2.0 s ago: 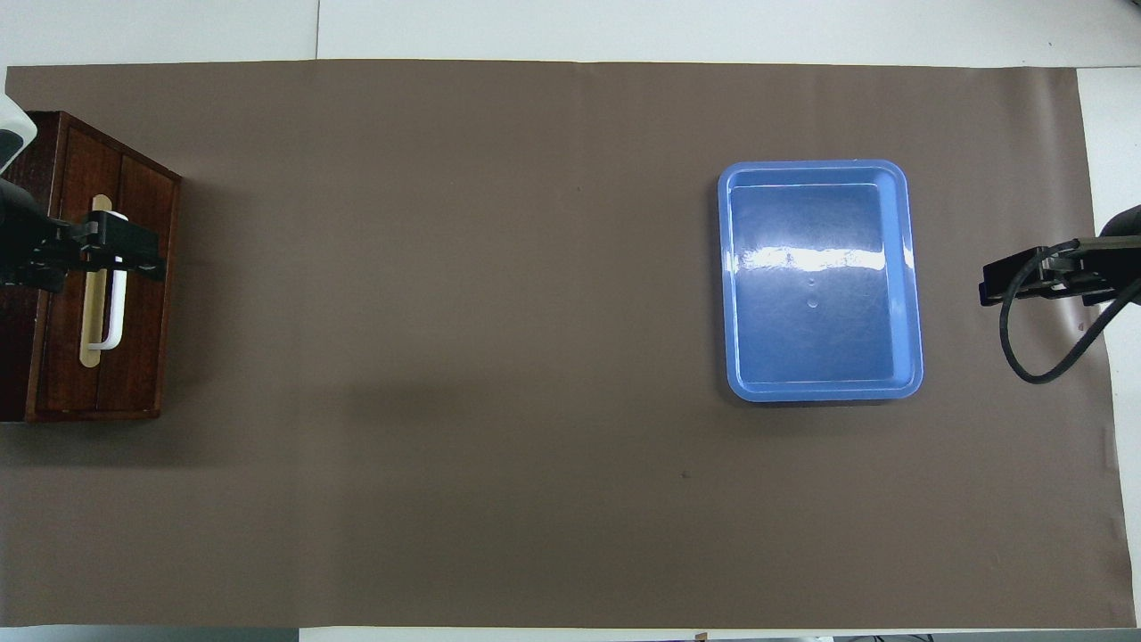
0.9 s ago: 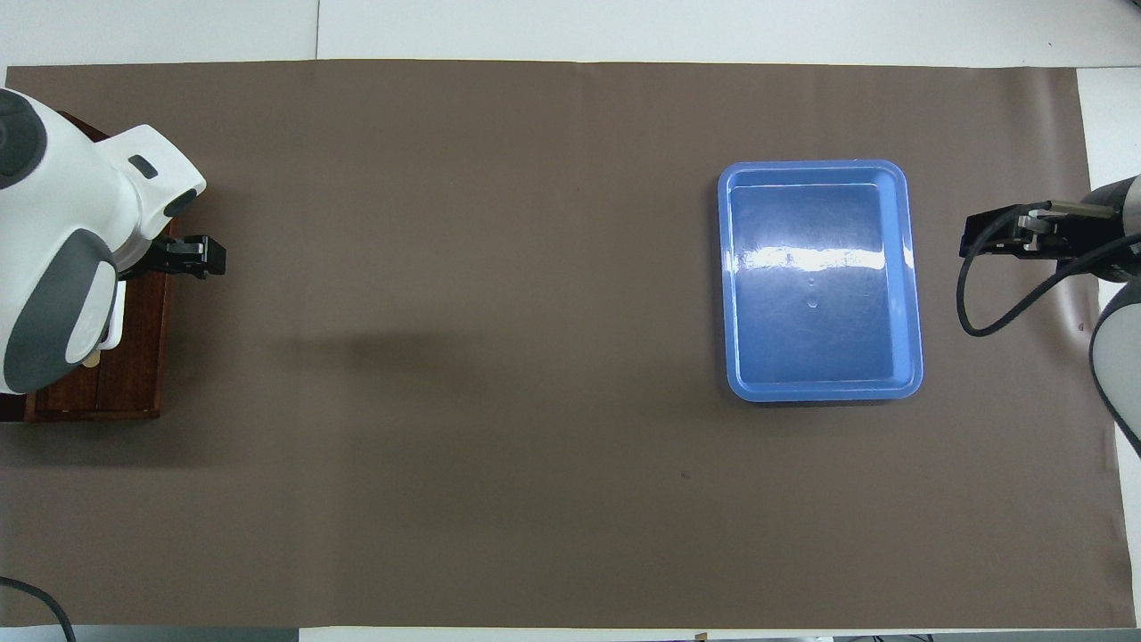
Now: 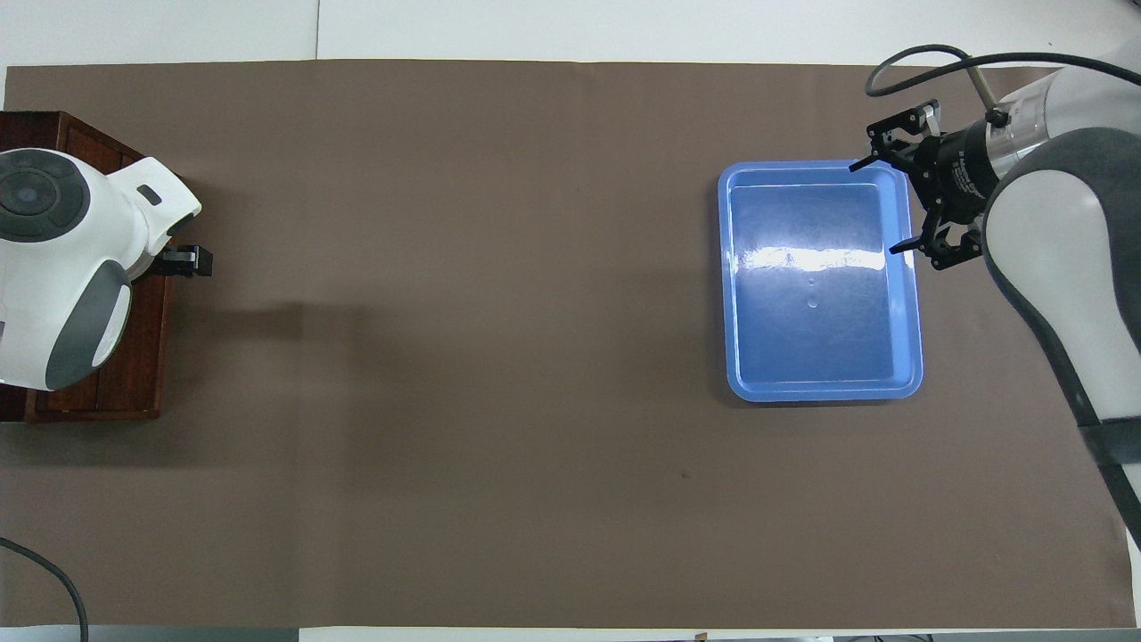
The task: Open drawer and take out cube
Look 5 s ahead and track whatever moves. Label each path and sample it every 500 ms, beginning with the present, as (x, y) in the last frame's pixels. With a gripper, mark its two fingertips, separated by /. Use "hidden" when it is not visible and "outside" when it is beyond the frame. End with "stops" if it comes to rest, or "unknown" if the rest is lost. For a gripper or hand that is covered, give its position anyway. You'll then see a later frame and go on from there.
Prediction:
wooden drawer with white handle: (82, 273) (82, 273) (107, 273) (118, 273) stops
robot's left gripper: (183, 267)/(98, 262) (201, 261)/(119, 258) (282, 247)/(204, 249) (310, 248)/(234, 255) (263, 208)/(180, 231) (119, 171)/(66, 238) (98, 176)/(85, 254) (103, 214)/(102, 289) (91, 220)/(95, 294) (106, 231)/(111, 302) (119, 250)/(122, 290)
robot's right gripper: (896, 244)/(858, 169) (781, 247)/(766, 165) (735, 281)/(721, 202) (731, 292)/(712, 213) (737, 294)/(715, 216) (730, 285)/(712, 207) stops

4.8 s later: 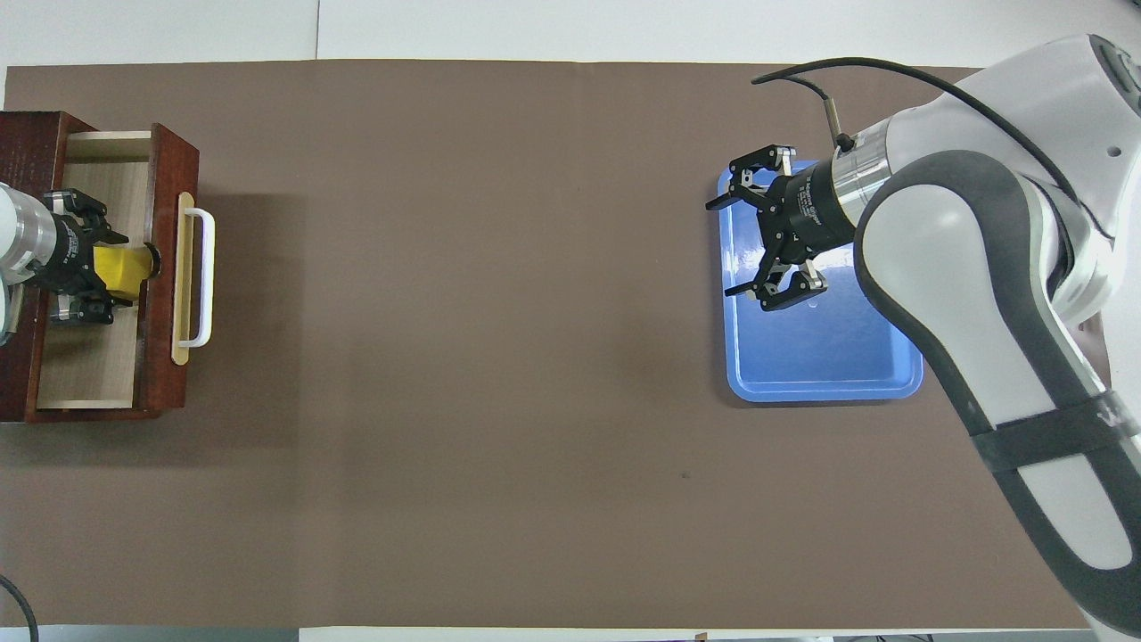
yellow cube: (116, 269) (119, 259) (97, 254) (115, 226) (186, 224) (235, 218) (265, 211) (307, 209) (362, 216) (458, 229) (532, 229)
robot's left gripper: (114, 240)/(118, 299) (121, 241)/(123, 282) (109, 237)/(110, 281) (111, 202)/(111, 252) (221, 204)/(222, 254) (243, 192)/(245, 243) (265, 186)/(268, 237) (305, 184)/(307, 234) (354, 192)/(353, 242) (460, 202)/(458, 254) (552, 206)/(556, 260)
robot's right gripper: (729, 288)/(712, 209) (729, 288)/(712, 209) (729, 288)/(712, 209) (729, 288)/(711, 210) (735, 286)/(717, 208) (748, 284)/(731, 206) (765, 285)/(747, 207) (771, 285)/(753, 207) (754, 284)/(738, 205) (706, 284)/(691, 203) (660, 278)/(648, 199)

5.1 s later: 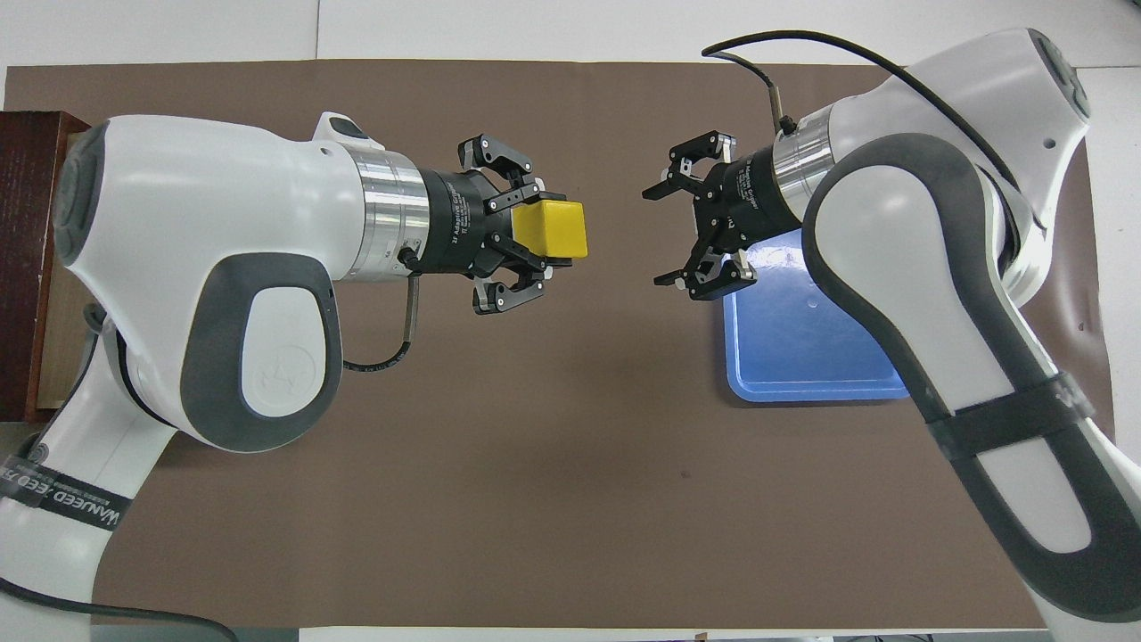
yellow cube: (549, 228) (570, 234) (587, 237) (587, 234) (595, 237) (595, 237) (595, 241) (596, 241) (597, 241) (606, 236) (682, 234)
robot's left gripper: (554, 202)/(559, 256) (569, 208)/(578, 260) (590, 211)/(599, 262) (588, 208)/(597, 257) (596, 213)/(605, 261) (596, 214)/(605, 262) (597, 216)/(606, 264) (596, 216)/(605, 264) (595, 211)/(605, 266) (573, 189)/(588, 274) (395, 180)/(406, 264)
robot's right gripper: (659, 278)/(648, 199) (651, 279)/(640, 201) (639, 281)/(629, 203) (623, 288)/(614, 210) (615, 289)/(606, 211) (614, 288)/(606, 212) (609, 270)/(604, 224) (608, 270)/(604, 223) (609, 269)/(605, 222) (613, 267)/(608, 220) (700, 250)/(695, 205)

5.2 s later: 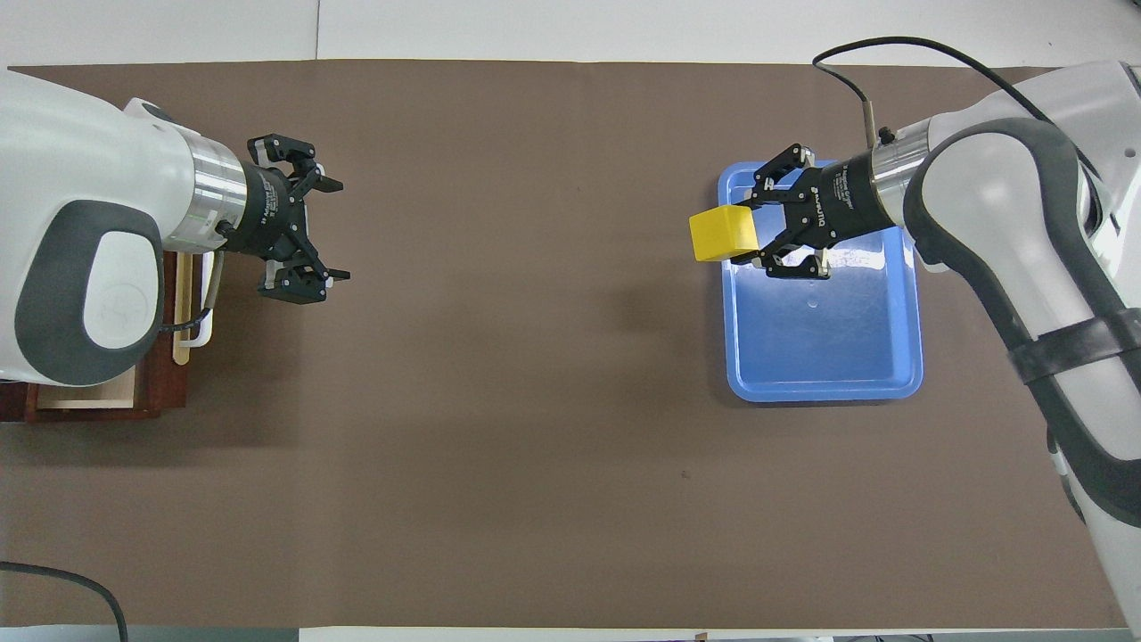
wooden drawer with white handle: (118, 273) (118, 273) (118, 273) (114, 273) (97, 273) (83, 273) stops
yellow cube: (724, 234) (808, 269) (843, 275) (836, 272) (809, 279) (812, 275) (833, 269) (829, 281) stops
robot's left gripper: (328, 189)/(336, 270) (189, 195)/(188, 274) (163, 235)/(167, 309) (165, 237)/(176, 308) (114, 238)/(122, 310) (74, 241)/(80, 314) (68, 229)/(73, 304) (67, 223)/(42, 306) (78, 235)/(14, 306) (102, 277)/(15, 321) (116, 310)/(22, 329)
robot's right gripper: (735, 259)/(730, 216) (823, 293)/(813, 255) (857, 287)/(847, 251) (851, 288)/(841, 253) (825, 294)/(816, 259) (825, 292)/(820, 257) (847, 287)/(845, 252) (843, 299)/(840, 264) (845, 309)/(840, 254) (902, 289)/(893, 217) (963, 316)/(933, 233)

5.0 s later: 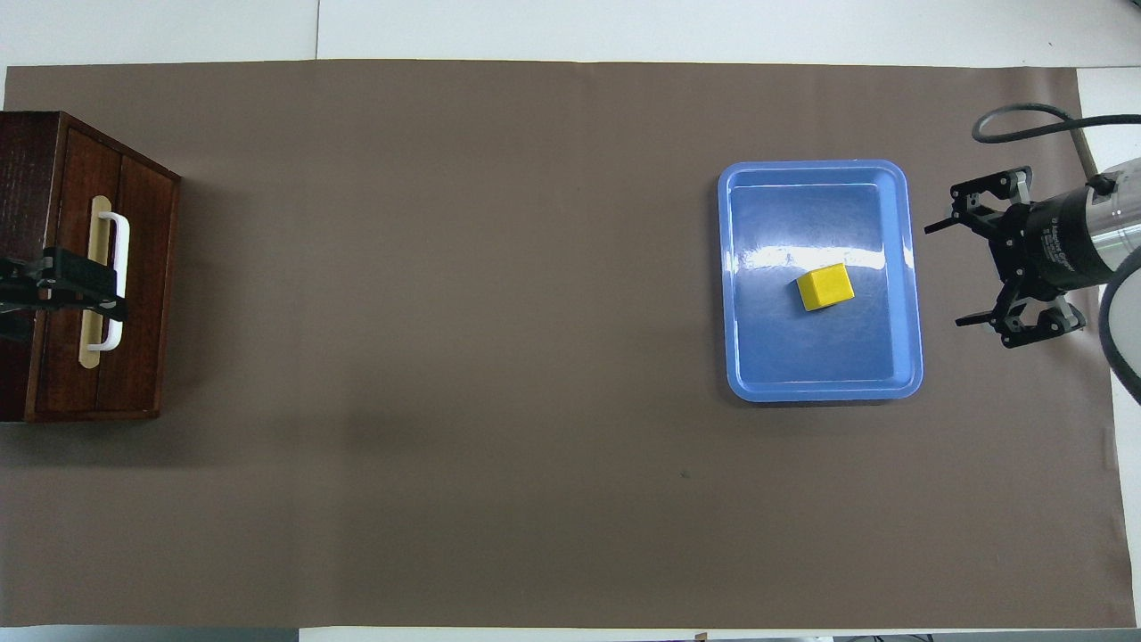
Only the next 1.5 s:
robot's left gripper: (116, 310)/(22, 329) (151, 324)/(56, 331) (154, 328)/(60, 334) (161, 331)/(69, 337)
robot's right gripper: (963, 316)/(933, 233) (1080, 318)/(1002, 268) (1100, 305)/(1006, 295) (1101, 300)/(1007, 299)

